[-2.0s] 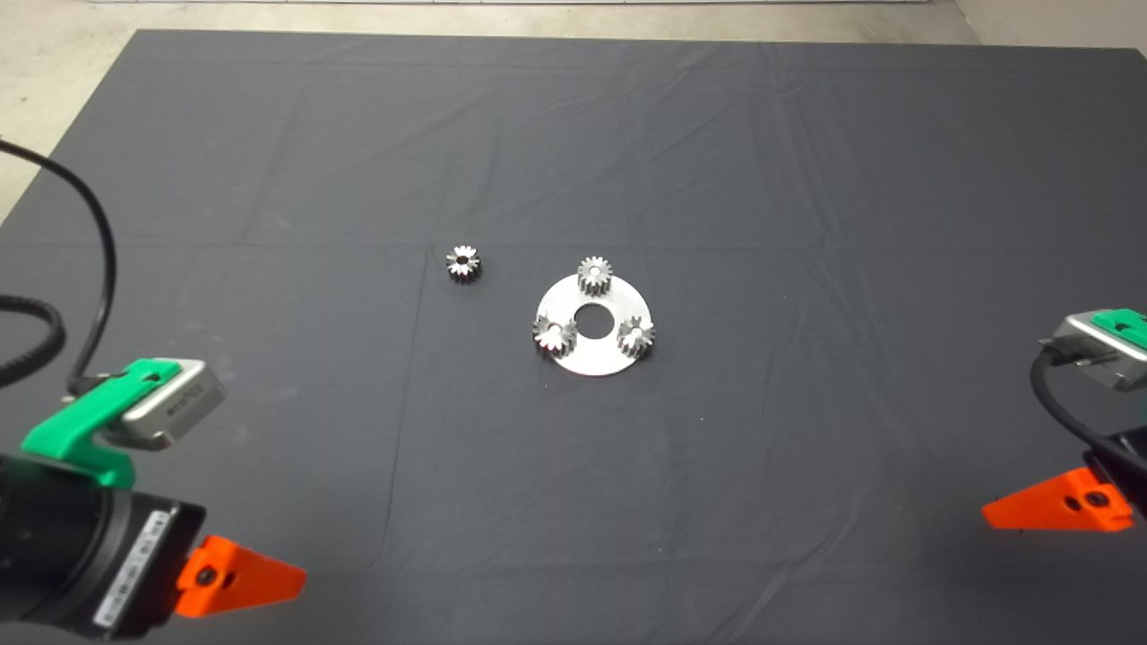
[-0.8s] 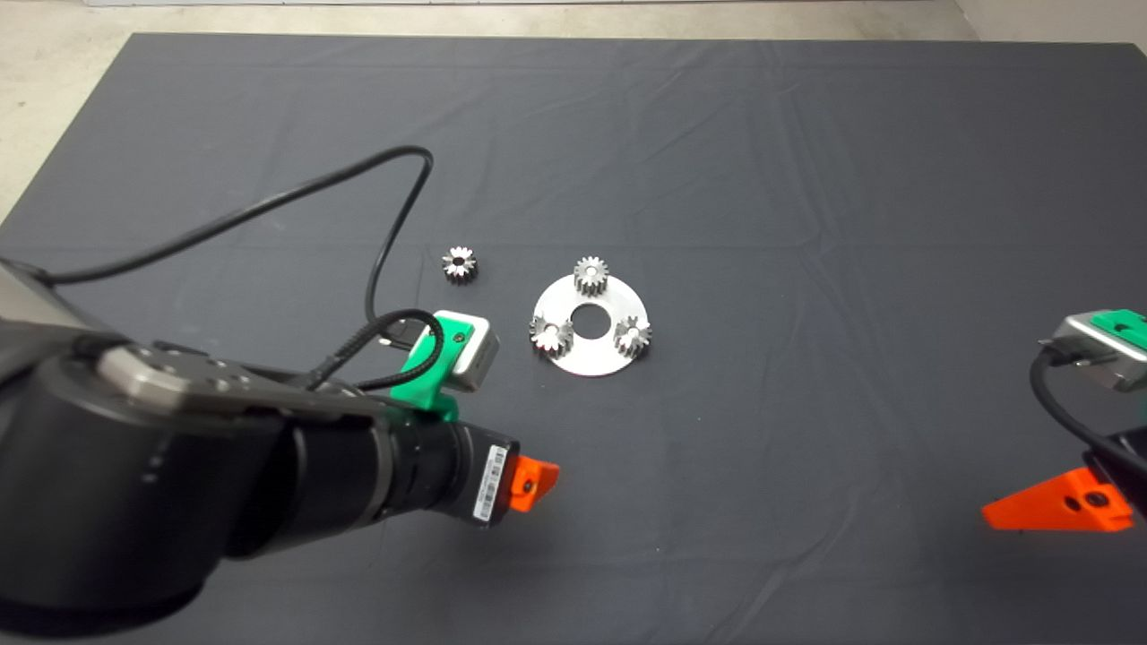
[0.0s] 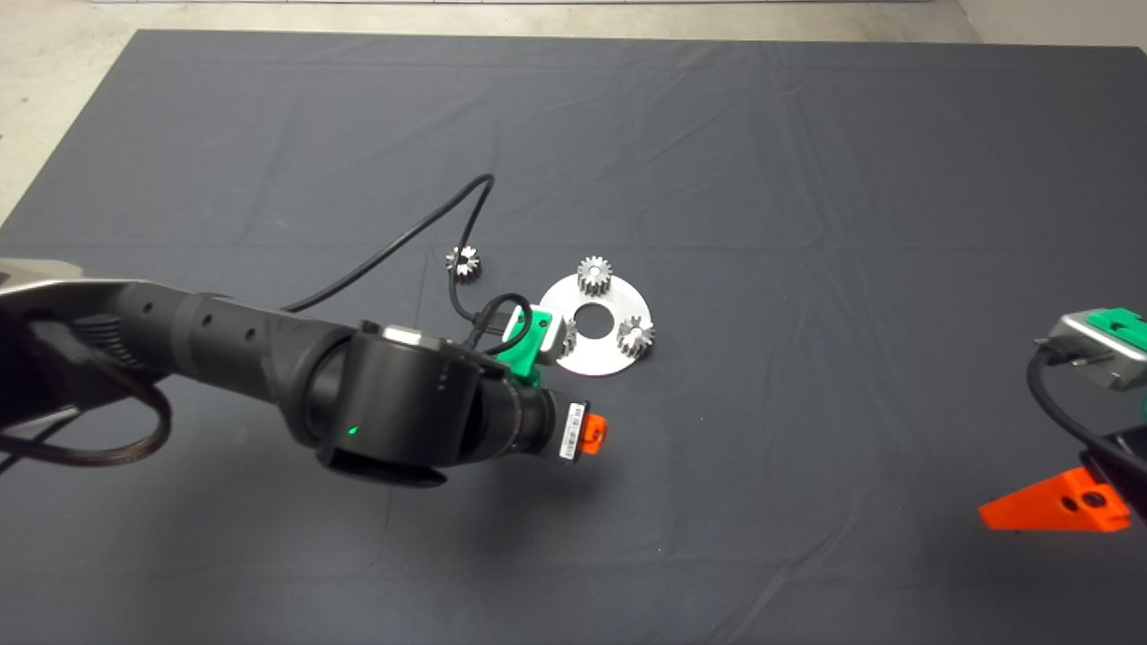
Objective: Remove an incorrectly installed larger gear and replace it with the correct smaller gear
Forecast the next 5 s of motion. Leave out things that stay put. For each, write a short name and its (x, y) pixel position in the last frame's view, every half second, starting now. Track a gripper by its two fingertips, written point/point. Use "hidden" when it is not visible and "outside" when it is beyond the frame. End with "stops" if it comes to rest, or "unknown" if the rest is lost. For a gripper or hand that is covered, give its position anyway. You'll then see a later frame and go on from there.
robot's left gripper: (506, 411)/(593, 429) (531, 382)/(613, 400) (529, 356)/(607, 373) (532, 343)/(607, 362) (527, 318)/(593, 337) (530, 317)/(592, 334) (532, 320)/(594, 337) (533, 321)/(596, 339) (527, 321)/(586, 337) stops

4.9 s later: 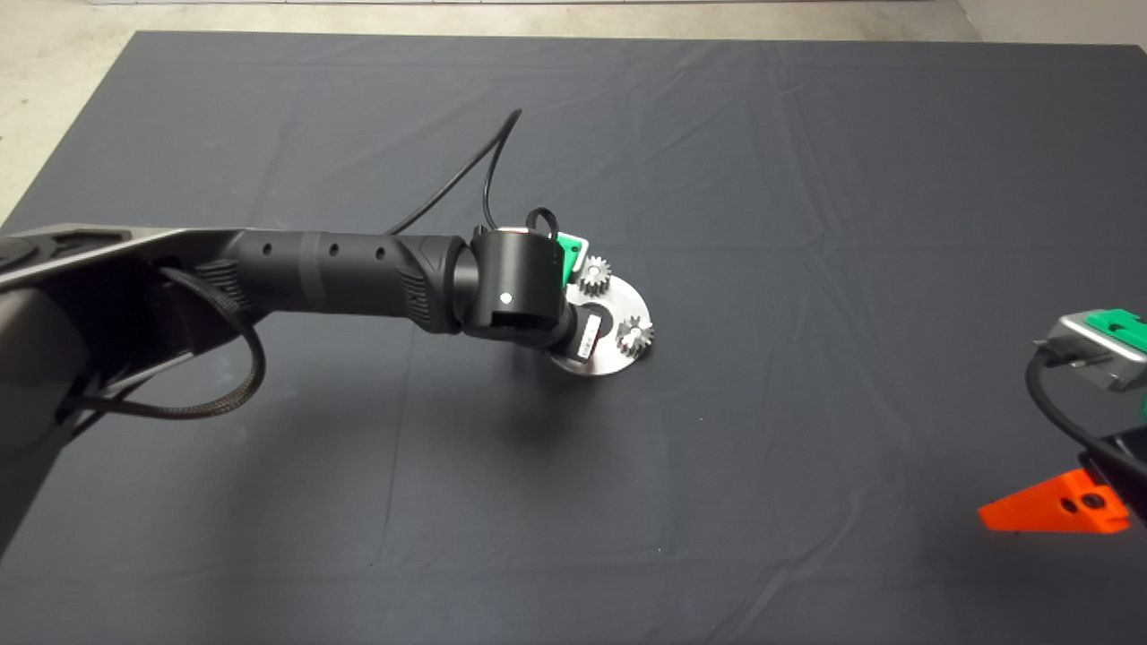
robot's left gripper: (527, 323)/(586, 340) (530, 330)/(584, 345) (533, 331)/(581, 344) (539, 332)/(579, 344) (542, 333)/(576, 343) (543, 334)/(574, 342) (544, 334)/(573, 342) (543, 321)/(574, 328) (543, 311)/(576, 318) (497, 342)/(532, 348) (498, 384)/(531, 389)

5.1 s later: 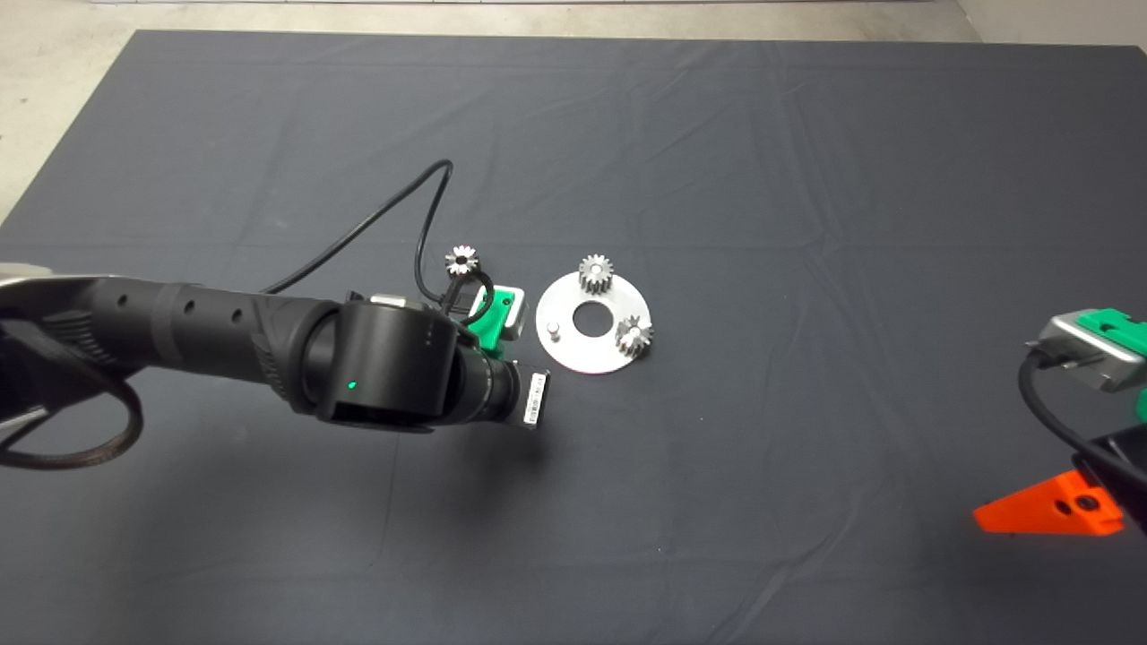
robot's left gripper: (499, 388)/(532, 393) (489, 385)/(520, 391) (481, 376)/(516, 384) (472, 363)/(517, 372) (452, 295)/(505, 307) (428, 263)/(486, 276) (442, 244)/(505, 260) (432, 241)/(494, 256) (427, 240)/(489, 255) (429, 243)/(491, 258) (438, 260)/(499, 274)
robot's right gripper: (994, 520)/(1091, 490) (992, 521)/(1088, 489) (987, 522)/(1081, 488) (988, 523)/(1083, 489) (990, 528)/(1086, 494) (988, 537)/(1084, 504) (988, 553)/(1083, 520) stops

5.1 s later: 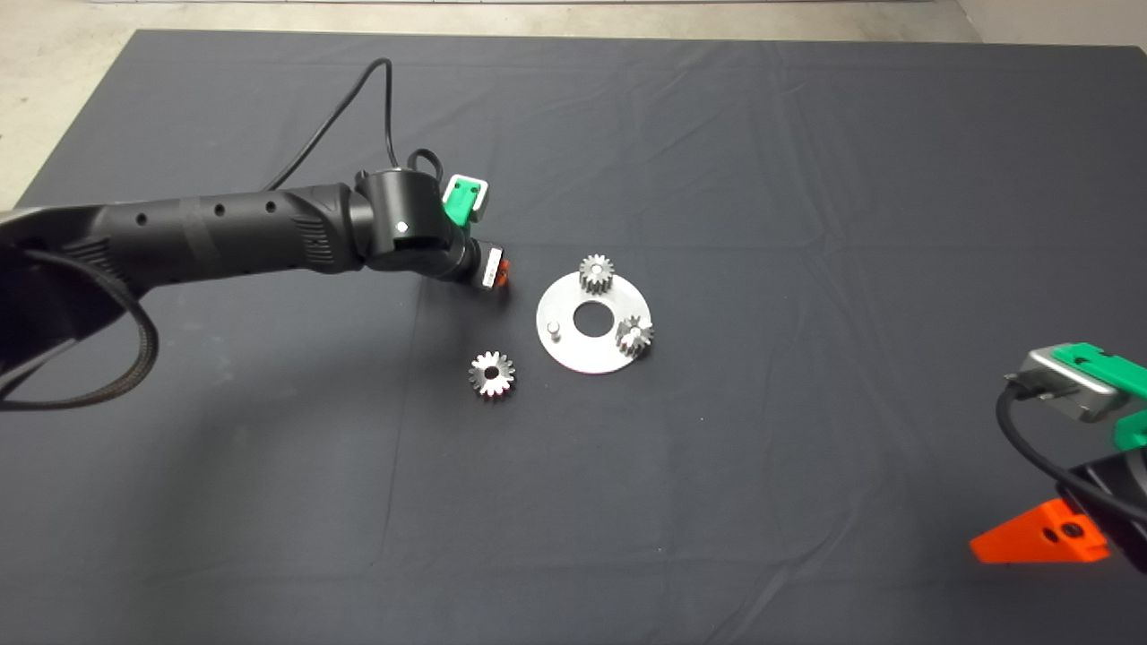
robot's left gripper: (439, 262)/(500, 276) (444, 263)/(498, 275) (444, 265)/(492, 275) (445, 270)/(489, 278) (450, 268)/(490, 274) (451, 266)/(484, 271) (453, 267)/(479, 271) (455, 267)/(479, 271) (473, 272)/(497, 276) (498, 293)/(524, 300) (517, 298)/(543, 304)

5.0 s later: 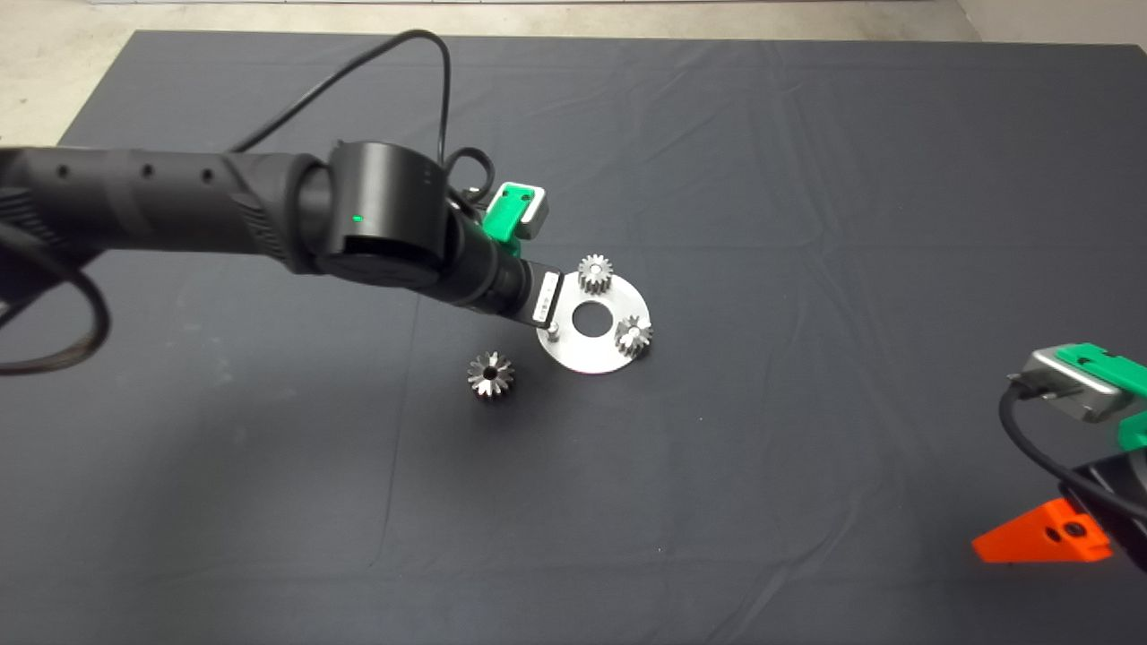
robot's left gripper: (517, 298)/(543, 304) (513, 298)/(540, 303) (517, 307)/(544, 312) (524, 316)/(550, 321) (535, 308)/(561, 312) (530, 309)/(555, 313) (535, 313)/(560, 318) (536, 314)/(562, 318) (548, 316)/(573, 320) stops

